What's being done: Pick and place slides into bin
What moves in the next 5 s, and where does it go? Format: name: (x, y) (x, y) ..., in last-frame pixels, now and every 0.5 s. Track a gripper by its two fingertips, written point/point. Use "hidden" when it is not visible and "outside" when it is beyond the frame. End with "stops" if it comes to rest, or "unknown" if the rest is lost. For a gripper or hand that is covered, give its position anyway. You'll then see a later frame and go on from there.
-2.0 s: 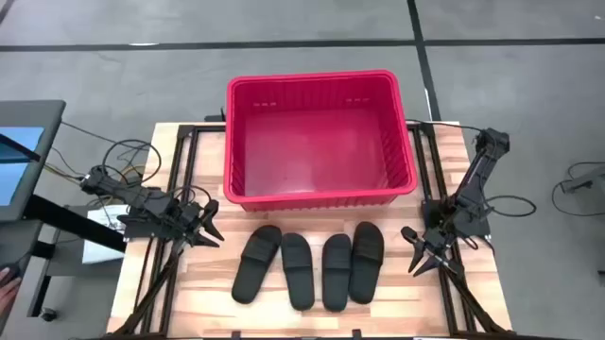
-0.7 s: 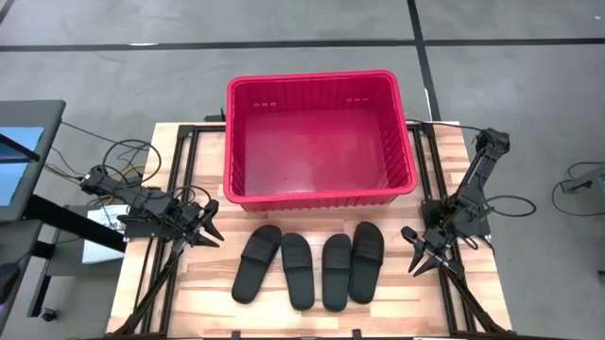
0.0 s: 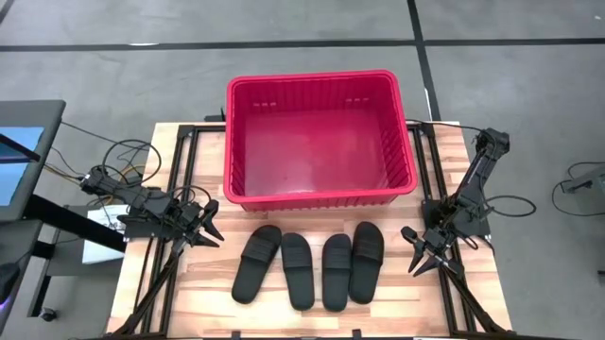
robot's left gripper: (223, 242)/(219, 247) (223, 242)/(219, 247) (223, 242)/(219, 247) (223, 242)/(219, 247) (223, 242)/(219, 247) (223, 242)/(219, 247) (228, 233)/(225, 239) (229, 229)/(227, 235) (219, 225)/(215, 230) (220, 224)/(216, 232) (252, 239)/(249, 246)

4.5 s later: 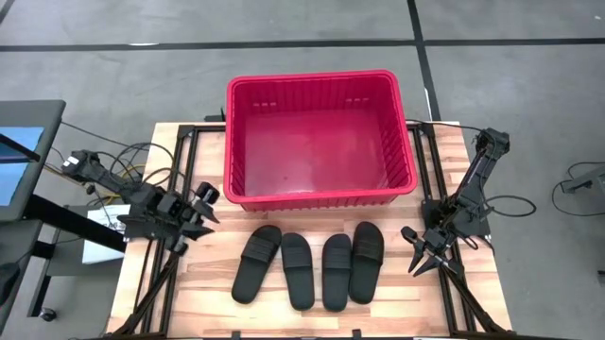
robot's left gripper: (220, 224)/(216, 232) (252, 239)/(249, 246) (245, 257)/(243, 263) (243, 264)/(240, 271) (233, 277)/(231, 283) (239, 282)/(236, 289) (245, 292)/(242, 300) (242, 295)/(239, 306) (245, 292)/(243, 302) (245, 295)/(243, 305) (249, 293)/(247, 302)

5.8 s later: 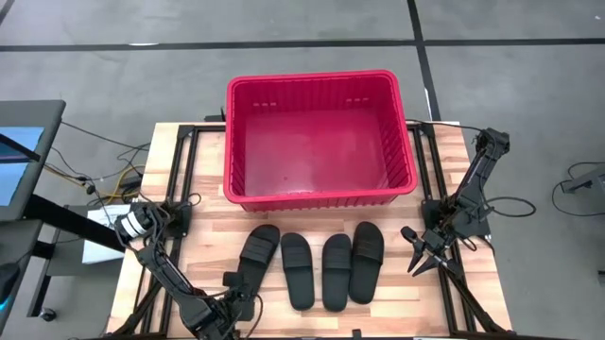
black slide sandal: (254, 263) (255, 283) (262, 304) (268, 299) (275, 268) (280, 210) (275, 146) (272, 122) (271, 135) (267, 149) (265, 151)
robot's left gripper: (246, 303)/(246, 303) (247, 322)/(247, 322) outside outside (261, 315)/(261, 315) (276, 261)/(276, 261) (281, 191)/(281, 191) (276, 152)/(276, 152) (277, 159)/(277, 159) (270, 165)/(270, 165) (266, 171)/(266, 171)

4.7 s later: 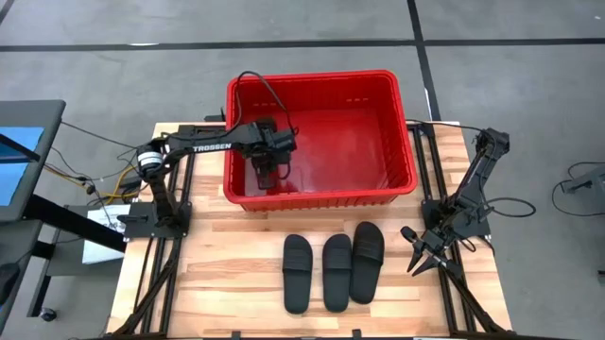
robot's left gripper: (267, 168)/(267, 168) (269, 171)/(269, 171) (272, 172)/(272, 172) (272, 172)/(272, 172) (272, 170)/(272, 174) (271, 167)/(272, 176) (271, 166)/(272, 176) (271, 167)/(272, 176) (266, 169)/(267, 178) (271, 156)/(272, 166) (270, 149)/(271, 159)

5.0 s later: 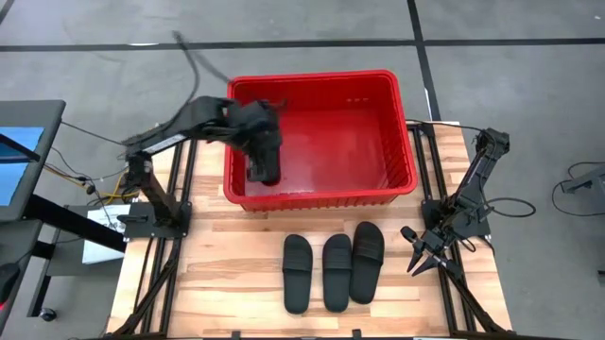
robot's left gripper: (270, 149)/(271, 159) (266, 202)/(264, 215) (263, 228)/(264, 240) (232, 215)/(236, 227) (238, 232)/(239, 244) (245, 230)/(246, 242) (252, 212)/(255, 224) stops
robot's right gripper: (412, 276)/(408, 273) (411, 276)/(408, 273) (411, 276)/(408, 273) (411, 276)/(408, 273) (411, 276)/(408, 273) (411, 275)/(407, 272) (412, 275)/(409, 272) (439, 246)/(435, 242) (430, 240)/(427, 235) (375, 236)/(374, 232) (374, 249)/(374, 246)

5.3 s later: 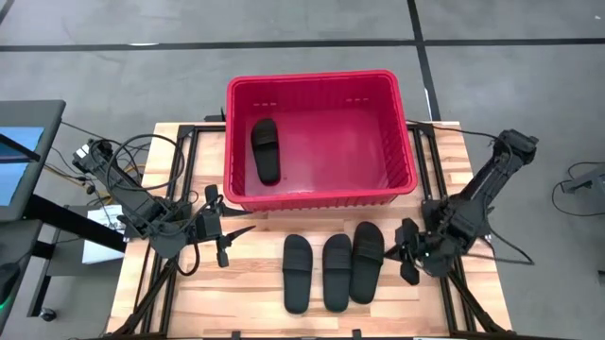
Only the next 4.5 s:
black slide sandal: (337, 272) (337, 272) (334, 272) (333, 272) (332, 272) (332, 273) (332, 273) (329, 280) (324, 290) (324, 290)
robot's right gripper: (384, 257)/(384, 256) (384, 265)/(385, 262) (376, 269)/(378, 257) (379, 266)/(382, 255) (373, 258)/(377, 248) (367, 254)/(371, 244) (367, 248)/(367, 247) (369, 247)/(369, 246) (373, 246)/(373, 246) (369, 241)/(369, 241)

